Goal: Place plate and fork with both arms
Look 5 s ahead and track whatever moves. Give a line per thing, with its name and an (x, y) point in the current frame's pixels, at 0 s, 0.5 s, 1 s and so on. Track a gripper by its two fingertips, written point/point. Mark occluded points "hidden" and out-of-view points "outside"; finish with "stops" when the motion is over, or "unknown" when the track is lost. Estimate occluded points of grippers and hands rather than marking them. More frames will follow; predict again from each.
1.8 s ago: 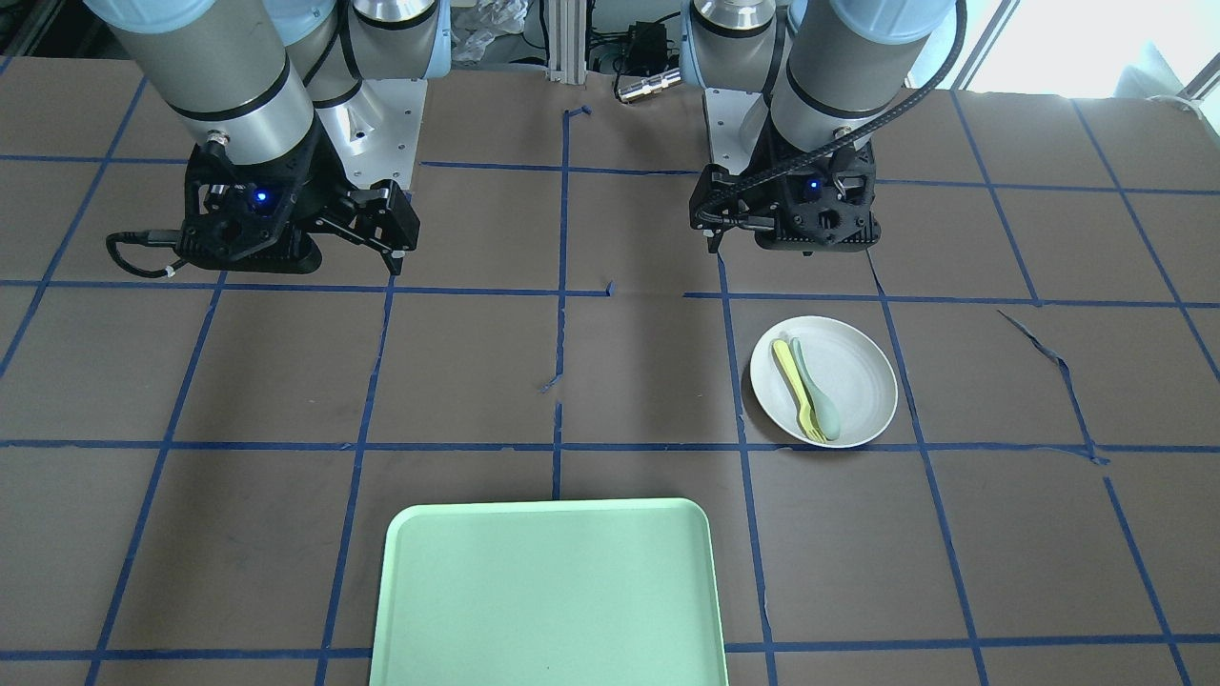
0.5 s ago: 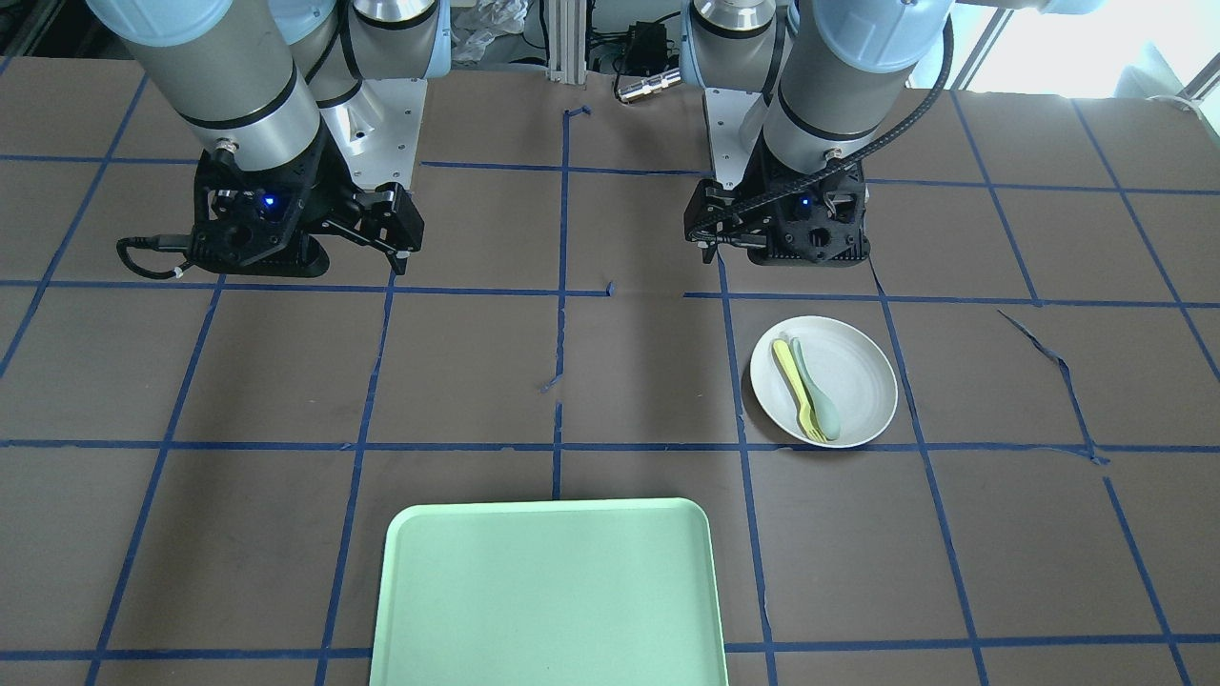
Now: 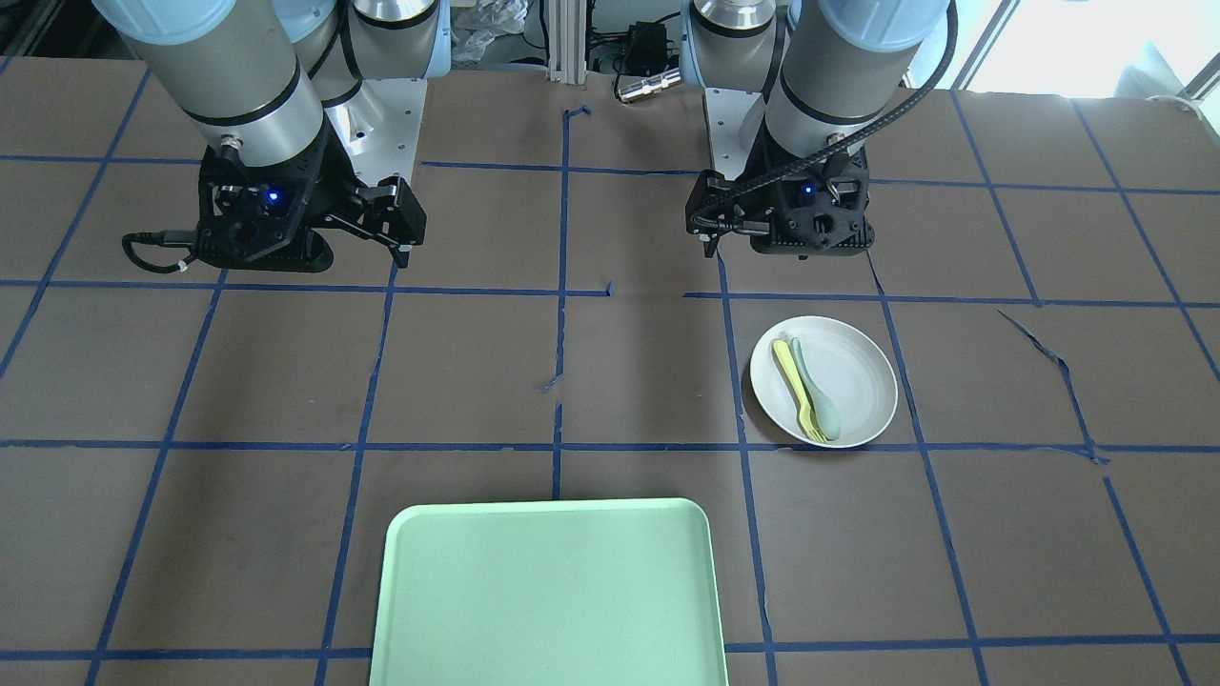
white round plate: (823, 381) (823, 381) (823, 381) (823, 381) (823, 381) (823, 381) (827, 382) (833, 384) (838, 386) (825, 402) (747, 456)
yellow plastic fork: (797, 391) (797, 391) (797, 391) (797, 391) (797, 391) (797, 391) (800, 391) (807, 391) (812, 393) (794, 412) (718, 467)
pale green spoon: (814, 391) (814, 391) (814, 391) (814, 391) (814, 391) (814, 391) (818, 391) (826, 391) (831, 393) (815, 409) (739, 463)
robot's left gripper: (795, 254)/(710, 253) (796, 249)/(711, 248) (799, 248)/(716, 248) (871, 312)/(796, 313) (921, 358)/(858, 356) (923, 370)/(870, 367) (905, 370)/(861, 366) (894, 377)/(885, 376) (904, 379)/(900, 378) (904, 384)/(901, 383) (819, 441)/(816, 441)
robot's right gripper: (404, 263)/(311, 259) (406, 263)/(313, 259) (409, 268)/(319, 264) (411, 273)/(322, 269) (412, 279)/(324, 274) (415, 285)/(327, 281) (414, 293)/(325, 289) stops

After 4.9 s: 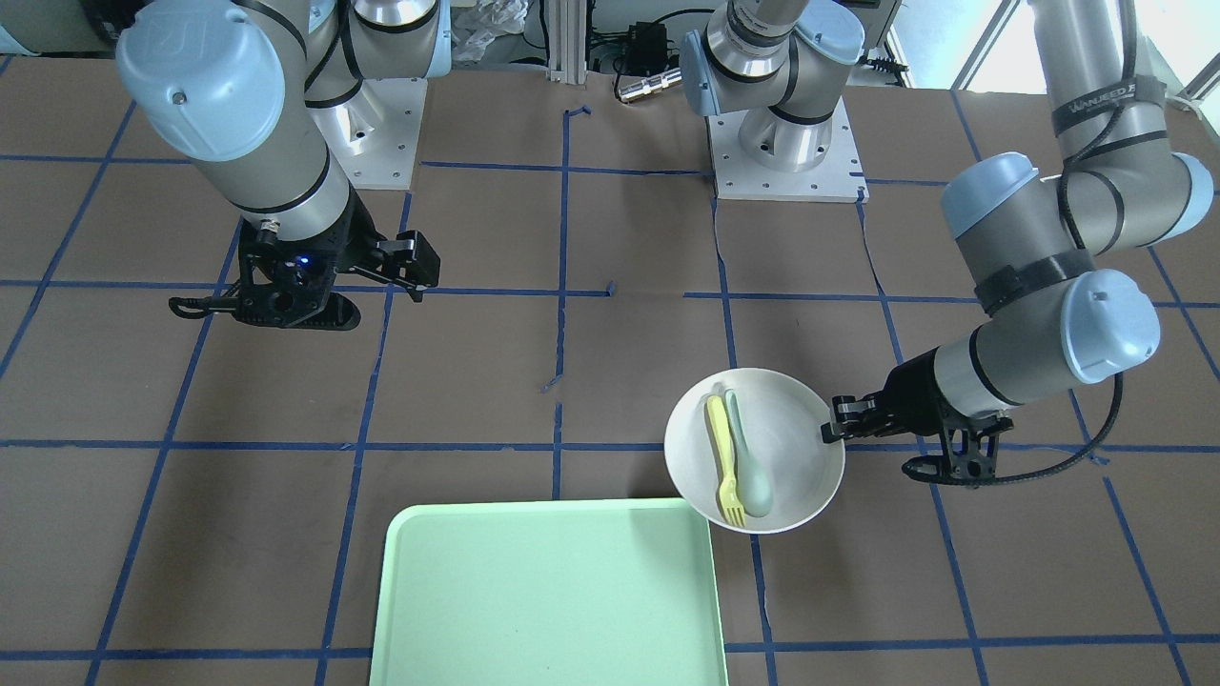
white round plate: (755, 450) (680, 507) (605, 564) (567, 590) (560, 590) stops
yellow plastic fork: (726, 461) (652, 517) (578, 572) (540, 598) (534, 596) stops
pale green spoon: (747, 457) (674, 512) (601, 567) (563, 592) (558, 591) stops
robot's left gripper: (828, 434)/(825, 434) (738, 507)/(734, 507) (668, 562)/(664, 562) (647, 577)/(643, 577) (631, 579)/(625, 578) (683, 584)/(619, 582) (791, 490)/(712, 480) (826, 418)/(745, 407) (825, 412)/(744, 401) (818, 416)/(737, 406) (815, 415)/(735, 405)
robot's right gripper: (418, 296)/(332, 292) (425, 294)/(340, 290) (431, 292)/(346, 289) (433, 292)/(349, 288) (434, 293)/(349, 290) (439, 338)/(352, 336) (497, 422)/(411, 418) (540, 509)/(478, 505) (541, 562)/(500, 559) (538, 576)/(508, 573) (540, 578)/(510, 576)

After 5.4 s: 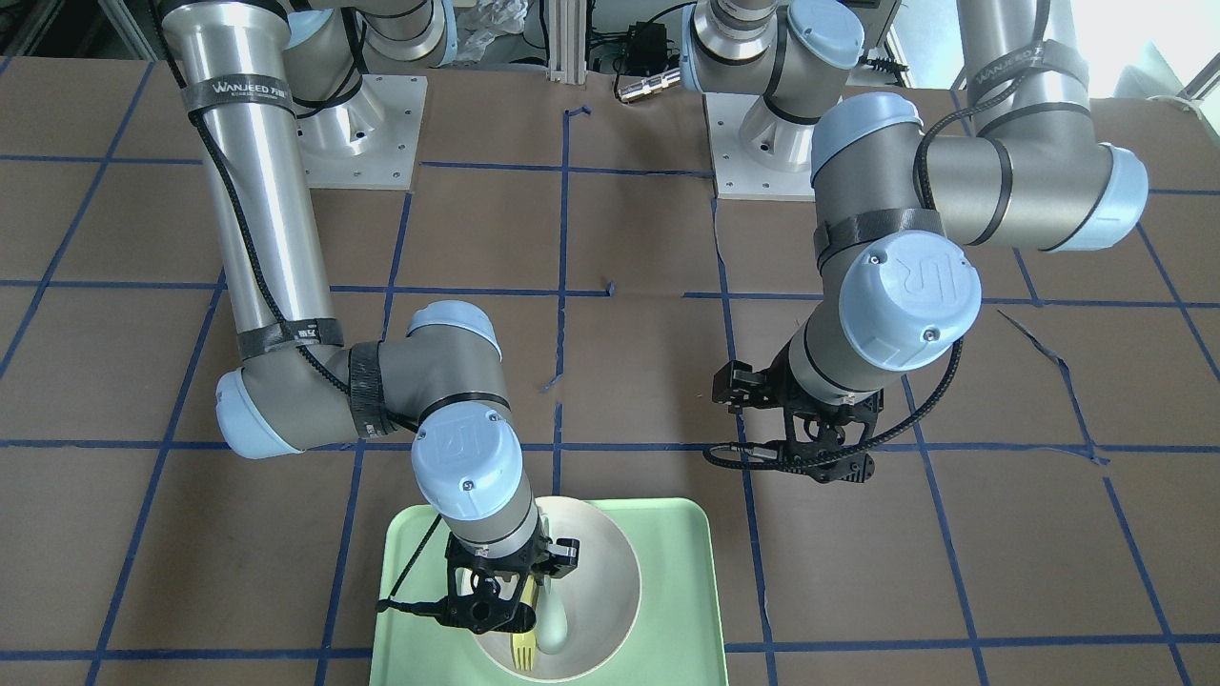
yellow plastic fork: (524, 595) (520, 596) (517, 598) (495, 600) (457, 604) (421, 608) (423, 615) stops
robot's left gripper: (815, 415)/(735, 405) (814, 415)/(734, 405) (813, 413)/(733, 402) (812, 415)/(734, 405) (811, 414)/(733, 403) (802, 407)/(725, 397) (799, 404)/(724, 395) (802, 402)/(725, 393) (811, 376)/(730, 370) (824, 299)/(738, 295) (809, 326)/(722, 327)
robot's right gripper: (541, 578)/(511, 575) (539, 576)/(512, 574) (528, 574)/(521, 574) (521, 560)/(513, 560) (457, 571)/(449, 571) (435, 586)/(428, 587) (437, 597)/(429, 597) (449, 578)/(394, 585) (414, 442)/(332, 448) (385, 322)/(294, 326) (385, 240)/(289, 239)

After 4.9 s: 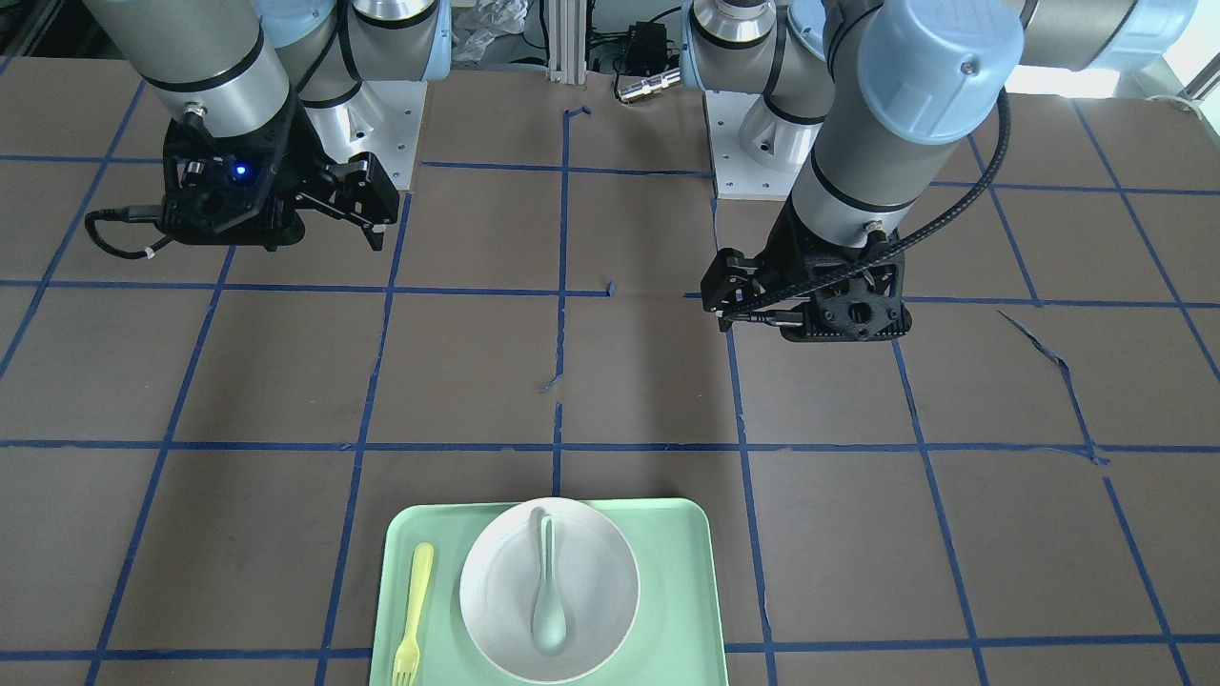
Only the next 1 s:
robot's left gripper: (813, 322)/(725, 324) (812, 333)/(723, 328) (837, 292)/(746, 290)
robot's right gripper: (381, 246)/(285, 246) (416, 234)/(322, 232) (420, 254)/(326, 254)

